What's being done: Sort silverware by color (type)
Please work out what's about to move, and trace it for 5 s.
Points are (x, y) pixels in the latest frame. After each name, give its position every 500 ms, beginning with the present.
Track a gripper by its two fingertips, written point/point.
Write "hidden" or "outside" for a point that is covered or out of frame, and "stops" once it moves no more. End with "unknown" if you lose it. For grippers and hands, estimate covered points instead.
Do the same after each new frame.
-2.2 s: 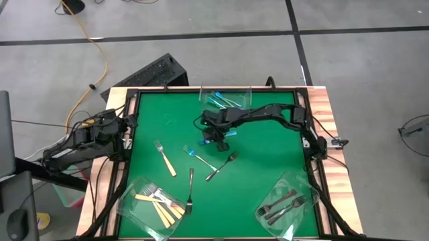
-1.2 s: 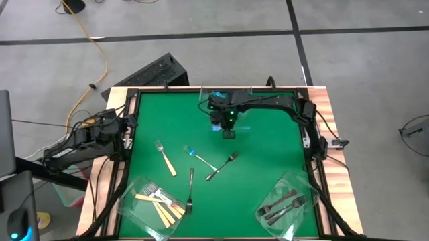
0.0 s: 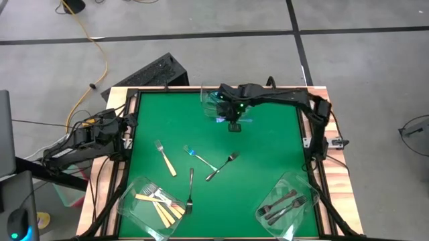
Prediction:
iridescent blue fork: (234, 120) (226, 100) stops
robot's right gripper: (226, 120)/(226, 120) (208, 88)/(208, 88) (221, 95)/(221, 94) (225, 99)/(225, 99) (226, 98)/(226, 96) (222, 95)/(223, 93) (212, 87)/(213, 84) (201, 94)/(201, 92) (195, 113)/(195, 110) (199, 127)/(199, 124) (200, 147)/(201, 144)

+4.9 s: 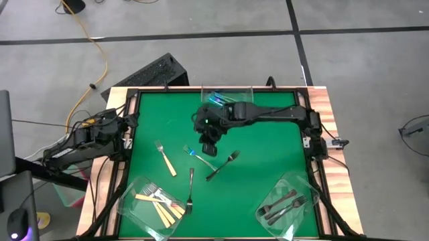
robot's right gripper: (199, 142)/(199, 139) (211, 159)/(211, 155) (221, 173)/(218, 163) (225, 178)/(219, 170) (231, 173)/(226, 166) (232, 173)/(228, 166) (224, 169)/(220, 161) (225, 166)/(222, 158) (236, 165)/(231, 158) (226, 166)/(221, 159) (222, 173)/(217, 166)

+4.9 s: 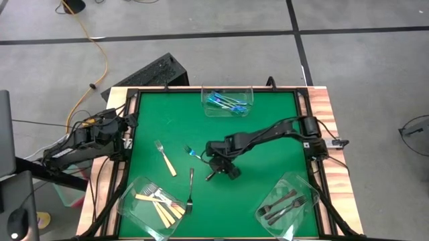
black fork: (223, 166) (223, 166) (223, 164) (224, 161) (225, 159) (237, 161) (250, 164) (280, 187) (286, 201) (284, 210) (284, 209)
robot's right gripper: (221, 172)/(216, 165) (227, 171)/(223, 164) (228, 168)/(225, 162) (226, 164)/(225, 163) (225, 160)/(224, 160) (223, 155)/(223, 155) (246, 160)/(246, 160) (287, 188)/(287, 187) (298, 198)/(298, 198) (291, 204)/(291, 203) (290, 205)/(290, 204)

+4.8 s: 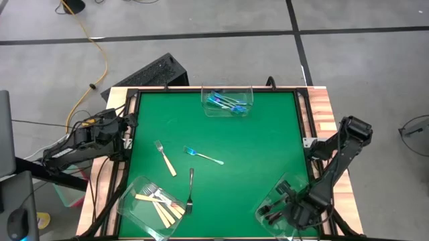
robot's left gripper: (134, 114)/(138, 113) (134, 114)/(138, 113) (134, 114)/(138, 113) (134, 114)/(138, 113) (134, 115)/(138, 113) (137, 116)/(141, 115) (158, 128)/(160, 131) (160, 128)/(161, 132) (149, 119)/(152, 123) (156, 133)/(157, 140) (166, 146)/(162, 153)
robot's right gripper: (289, 205)/(289, 205) (289, 206)/(289, 206) (290, 207)/(288, 205) (291, 209)/(287, 204) (281, 203)/(278, 197) (251, 173)/(250, 167) (232, 159)/(233, 153) (203, 145)/(205, 140) (173, 157)/(175, 151) (193, 163)/(194, 156) (207, 166)/(208, 159)

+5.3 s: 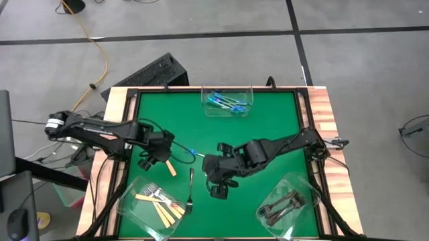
wooden-handled fork: (166, 159) (166, 159) (166, 159) (166, 160) (177, 151) (184, 132) (187, 129) (190, 132) (191, 136) (192, 138) (194, 137)
robot's left gripper: (167, 153)/(162, 160) (168, 156)/(164, 162) (168, 161)/(163, 166) (167, 162)/(166, 163) (182, 155)/(181, 156) (187, 129)/(186, 130) (187, 125)/(186, 126) (191, 129)/(191, 130) (191, 133)/(191, 135) (191, 138)/(191, 140) (191, 139)/(191, 140)
robot's right gripper: (208, 177)/(210, 170) (209, 177)/(211, 170) (210, 176)/(212, 169) (211, 176)/(212, 169) (219, 161)/(221, 154) (239, 146)/(241, 138) (289, 106)/(292, 98) (262, 135)/(264, 129) (232, 126)/(232, 121) (212, 135)/(214, 120) (205, 130)/(209, 115)

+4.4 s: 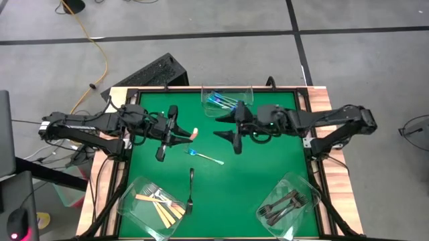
wooden-handled fork: (192, 139) (194, 137) (196, 136) (198, 135) (200, 131) (203, 128) (204, 126) (204, 125) (204, 125) (204, 129) (206, 129)
robot's left gripper: (192, 137)/(191, 139) (191, 138)/(191, 140) (196, 136)/(195, 138) (199, 133)/(199, 134) (198, 126)/(198, 127) (206, 126)/(206, 127) (206, 124)/(206, 126) (206, 124)/(206, 125) (206, 125)/(206, 126) (205, 130)/(205, 131) (206, 129)/(205, 133)
robot's right gripper: (214, 134)/(216, 121) (205, 133)/(209, 118) (203, 126)/(208, 111) (203, 132)/(206, 117) (204, 135)/(207, 119) (203, 133)/(206, 117) (203, 129)/(207, 114) (203, 124)/(207, 112) (201, 124)/(202, 120) (201, 128)/(201, 126) (202, 128)/(203, 126)

